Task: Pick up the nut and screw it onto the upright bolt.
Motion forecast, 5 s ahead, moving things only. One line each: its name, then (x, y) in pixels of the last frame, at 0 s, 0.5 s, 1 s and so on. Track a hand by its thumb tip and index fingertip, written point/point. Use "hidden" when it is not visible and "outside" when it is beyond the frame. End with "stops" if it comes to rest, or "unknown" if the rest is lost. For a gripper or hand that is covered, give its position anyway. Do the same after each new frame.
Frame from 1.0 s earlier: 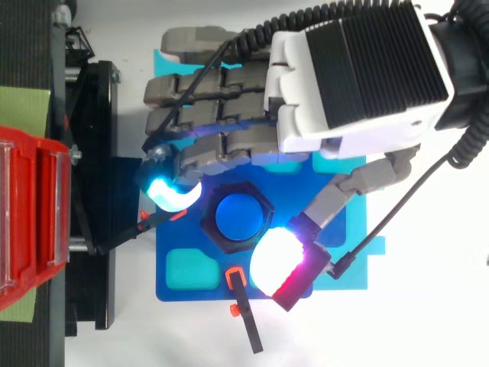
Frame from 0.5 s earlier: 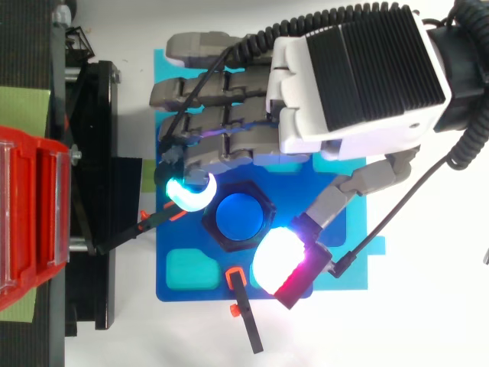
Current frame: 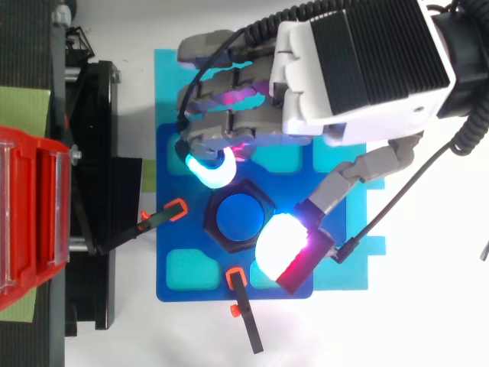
five-fingered robot hand: (270, 258)/(217, 177) (275, 239)/(249, 167) (278, 229)/(213, 146) (277, 229)/(183, 141) (268, 267)/(183, 194) (265, 272)/(191, 200) (266, 261)/(202, 190) (270, 248)/(210, 179) (274, 241)/(237, 173) (274, 237)/(225, 164) (273, 235)/(201, 155)

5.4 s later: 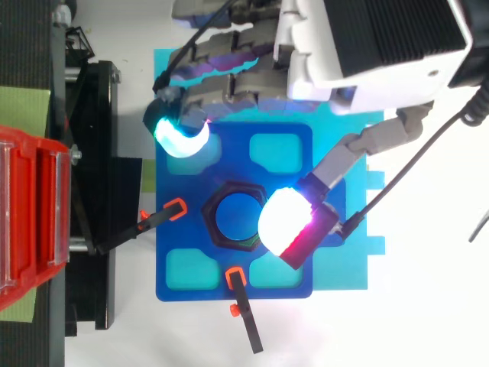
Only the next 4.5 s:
robot's hand: (253, 150) (372, 90) outside outside outside outside outside outside outside outside

